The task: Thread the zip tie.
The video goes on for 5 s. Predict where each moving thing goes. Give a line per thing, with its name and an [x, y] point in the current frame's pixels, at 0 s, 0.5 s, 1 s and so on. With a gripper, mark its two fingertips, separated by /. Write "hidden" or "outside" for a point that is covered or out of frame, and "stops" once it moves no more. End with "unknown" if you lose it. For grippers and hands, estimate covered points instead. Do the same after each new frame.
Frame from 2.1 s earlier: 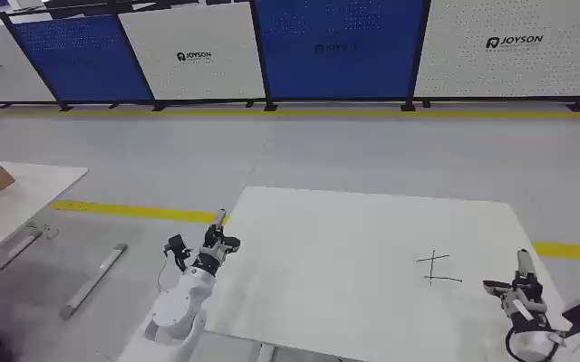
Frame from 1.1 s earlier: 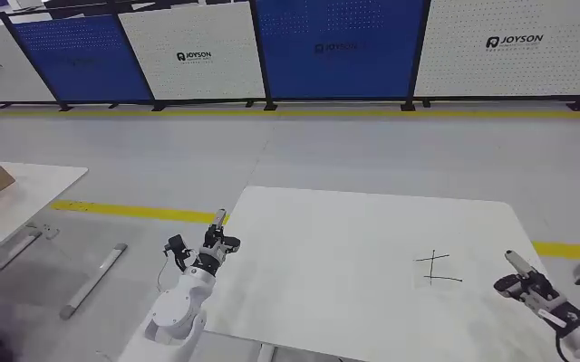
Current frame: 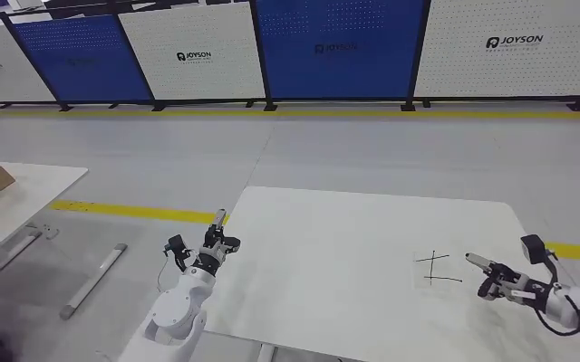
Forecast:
black zip tie: [443, 278] [443, 278] [443, 278] [443, 278] [443, 278] [443, 278] [444, 276] [446, 275] [447, 273] [443, 270] [431, 262]
robot's right gripper: [467, 255]/[479, 287] [467, 255]/[479, 287] [456, 257]/[480, 288] [450, 259]/[472, 288] [445, 262]/[465, 286] [450, 269]/[463, 285] [454, 275]/[459, 281] [458, 275]/[459, 275] [464, 273]/[464, 273] [460, 267]/[460, 267] [447, 265]/[447, 265]

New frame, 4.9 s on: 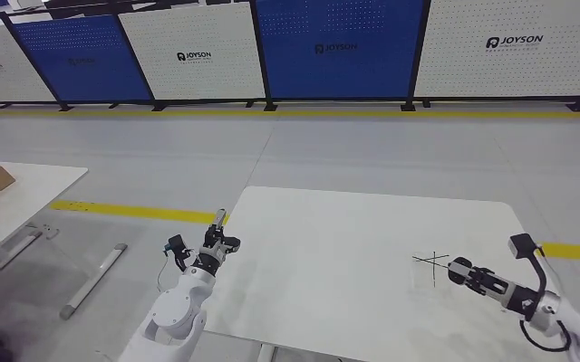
black zip tie: [431, 262] [431, 262] [431, 262] [401, 277] [401, 277] [399, 277] [389, 273] [377, 267] stops
robot's left gripper: [233, 238]/[221, 207] [269, 229]/[265, 200] [297, 241]/[298, 211] [327, 260]/[330, 230] [327, 260]/[330, 230] [327, 260]/[330, 230] [348, 273]/[353, 242] [359, 279]/[363, 247] [368, 275]/[369, 244] [366, 266]/[366, 239] [364, 272]/[371, 248]
robot's right gripper: [446, 265]/[447, 265] [447, 265]/[447, 265] [446, 265]/[446, 265] [417, 279]/[417, 279] [417, 279]/[417, 279] [417, 279]/[417, 279] [393, 277]/[393, 277] [391, 270]/[391, 270] [389, 269]/[388, 269] stops

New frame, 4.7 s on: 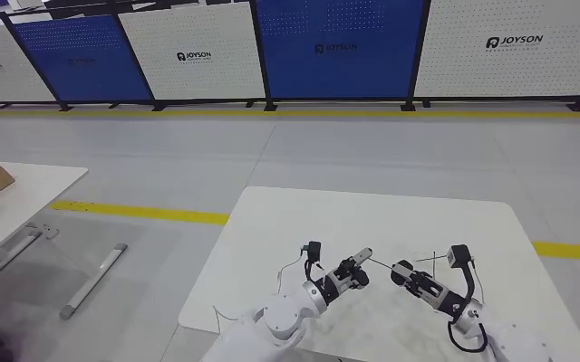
black zip tie: [378, 262] [378, 262] [378, 262] [378, 262] [378, 262] [371, 258] [365, 256] [369, 251] [368, 240] [358, 230] [360, 231]
robot's left gripper: [364, 272]/[370, 248] [367, 275]/[374, 252] [377, 267]/[381, 257] [377, 264]/[380, 255] [379, 258]/[379, 258] [378, 257]/[378, 257] [365, 254]/[365, 254] [361, 241]/[361, 241] [379, 243]/[379, 242] [358, 225]/[358, 225] [359, 226]/[359, 226]
robot's right gripper: [391, 266]/[391, 266] [391, 266]/[391, 266] [391, 266]/[391, 266] [391, 266]/[391, 266] [391, 266]/[391, 266] [396, 259]/[395, 267] [409, 256]/[404, 274] stops

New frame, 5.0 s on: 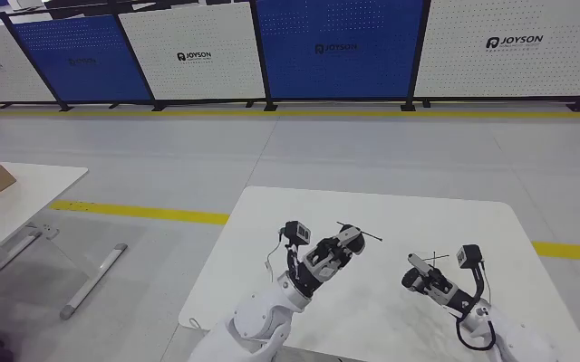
black zip tie: [360, 231] [356, 242] [352, 252] [369, 237] [373, 243] [374, 261] [374, 268] [373, 274] stops
robot's left gripper: [359, 226]/[359, 226] [361, 249]/[361, 249] [354, 249]/[354, 249] [374, 230]/[374, 230] [373, 237]/[373, 237] [378, 260]/[379, 260] [373, 268]/[374, 267] stops
robot's right gripper: [409, 256]/[404, 274] [409, 256]/[404, 274] [409, 256]/[404, 274] [409, 256]/[404, 274] [409, 256]/[404, 274] [409, 256]/[404, 274] [409, 256]/[404, 274] [413, 255]/[410, 271] [428, 249]/[448, 267] [430, 254]/[460, 265] [427, 258]/[465, 265]

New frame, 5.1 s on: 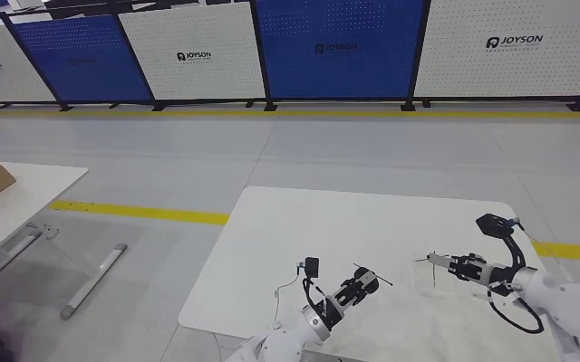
robot's right gripper: [427, 258]/[465, 265] [427, 258]/[465, 265] [423, 266]/[462, 268] [413, 258]/[456, 263] [404, 262]/[448, 267] [408, 259]/[451, 267] [416, 262]/[446, 268] [417, 264]/[442, 270] [417, 266]/[437, 272] [421, 266]/[438, 271] [428, 269]/[430, 270]

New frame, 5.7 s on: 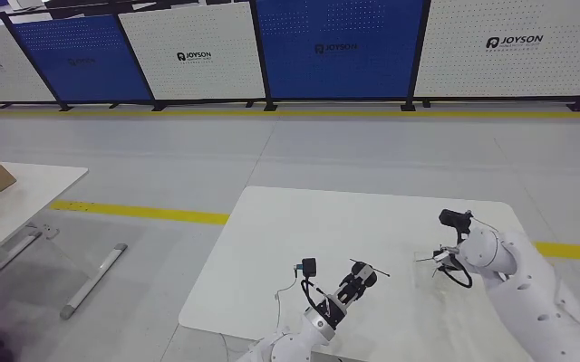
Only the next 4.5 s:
black zip tie: [439, 261] [442, 258] [445, 255] [454, 255] [446, 264] [440, 272] [445, 275] [445, 277] [437, 272] [425, 265]
robot's right gripper: [436, 261]/[436, 261] [437, 261]/[437, 261] [436, 260]/[437, 261] [456, 250]/[456, 250] [448, 257]/[448, 258] [432, 267]/[432, 267] [435, 265]/[435, 265] [440, 271]/[441, 271] [432, 262]/[432, 262] [421, 259]/[421, 259]

